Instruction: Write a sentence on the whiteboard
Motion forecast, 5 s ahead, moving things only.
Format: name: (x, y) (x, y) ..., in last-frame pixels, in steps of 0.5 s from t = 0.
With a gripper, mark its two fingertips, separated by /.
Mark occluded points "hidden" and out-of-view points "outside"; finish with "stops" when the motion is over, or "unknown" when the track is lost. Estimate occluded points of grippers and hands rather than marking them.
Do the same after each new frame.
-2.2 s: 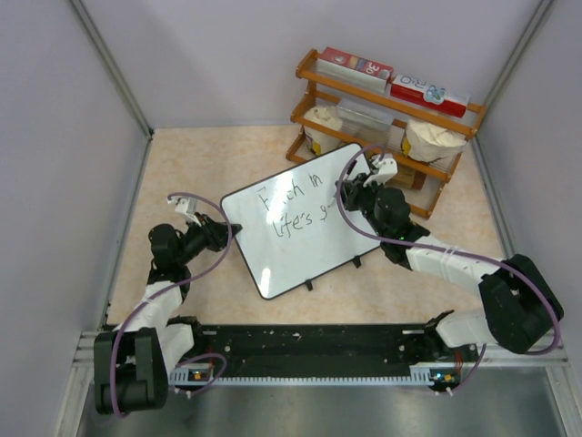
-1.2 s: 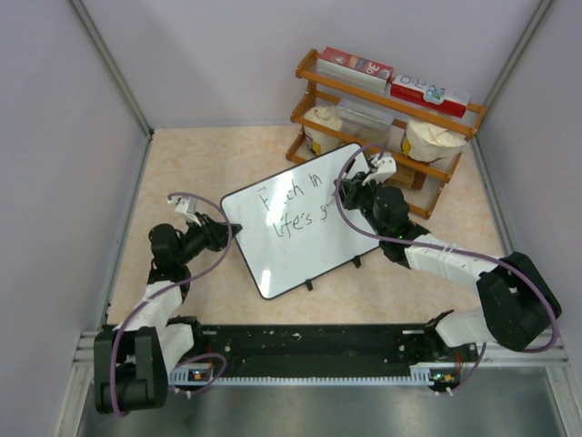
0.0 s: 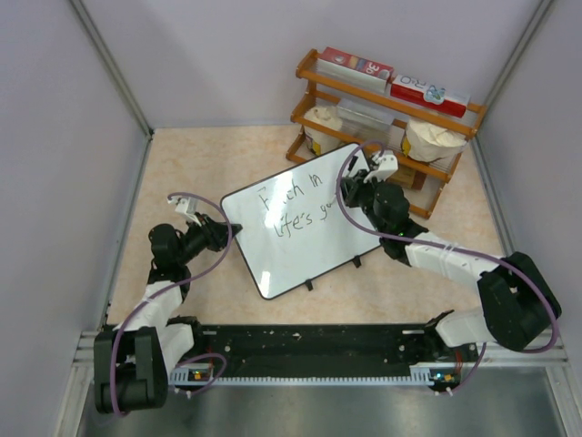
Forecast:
whiteboard marker: (343, 180) (341, 179) (345, 180) (350, 177) (347, 179) (347, 181) (349, 180) (350, 177) (347, 177) (355, 177) (360, 178)
robot's right gripper: (341, 178)/(342, 178) (338, 178)/(339, 178) (339, 177)/(340, 176) (347, 173)/(348, 173) (345, 176)/(346, 176) (345, 178)/(346, 178) (348, 179)/(349, 179) (348, 174)/(349, 174) (343, 176)/(344, 176) (352, 170)/(353, 170) (357, 173)/(358, 173)

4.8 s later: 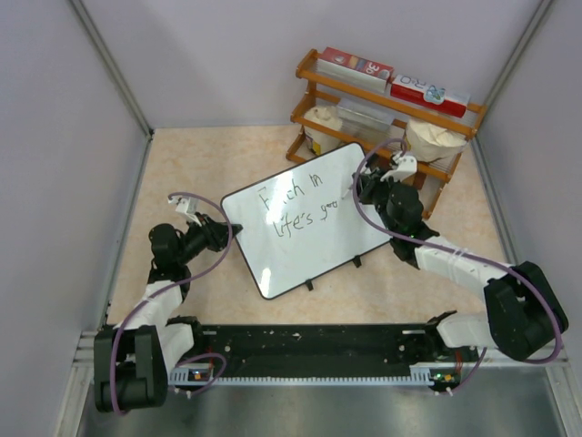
whiteboard marker: (361, 178) (359, 178) (357, 178) (356, 179) (358, 179) (359, 179) (357, 168) (354, 168) (356, 173) (357, 178) (359, 179)

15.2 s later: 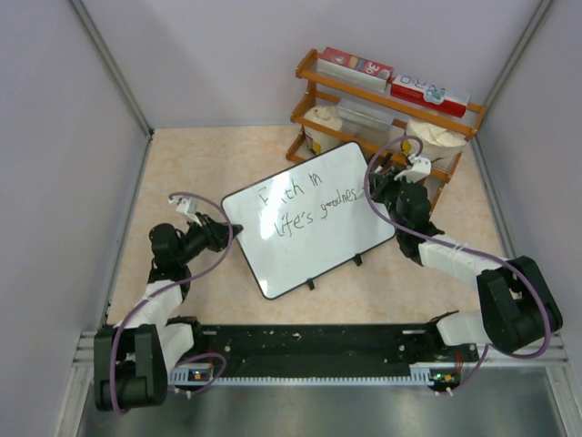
whiteboard marker: (374, 176) (375, 175) (379, 169) (377, 164) (376, 166) (375, 168) (377, 171) (377, 174) (377, 175) (386, 174) (392, 187)
robot's right gripper: (372, 173)/(373, 173) (371, 172)/(372, 172) (379, 167)/(380, 167) (377, 159)/(378, 160) (375, 162)/(376, 163) (372, 167)/(373, 167) (376, 169)/(377, 169) (377, 171)/(378, 171) (373, 172)/(374, 172) (384, 167)/(385, 168) (390, 182)/(391, 182)

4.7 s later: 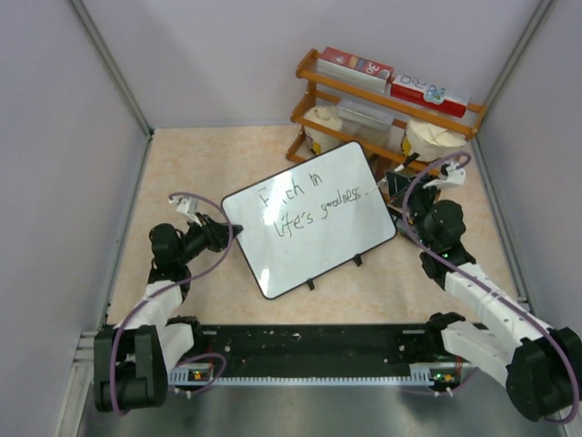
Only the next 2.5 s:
whiteboard marker: (393, 173) (391, 200) (383, 243) (379, 269) (371, 273) (367, 272)
robot's left gripper: (237, 226)/(241, 226) (221, 221)/(242, 227) (209, 228)/(233, 233) (204, 221)/(229, 225) (211, 222)/(233, 222) (204, 226)/(228, 219)
robot's right gripper: (390, 170)/(391, 170) (390, 195)/(391, 196) (381, 240)/(382, 240) (376, 269)/(377, 269) (365, 264)/(385, 275) (373, 239)/(398, 246)

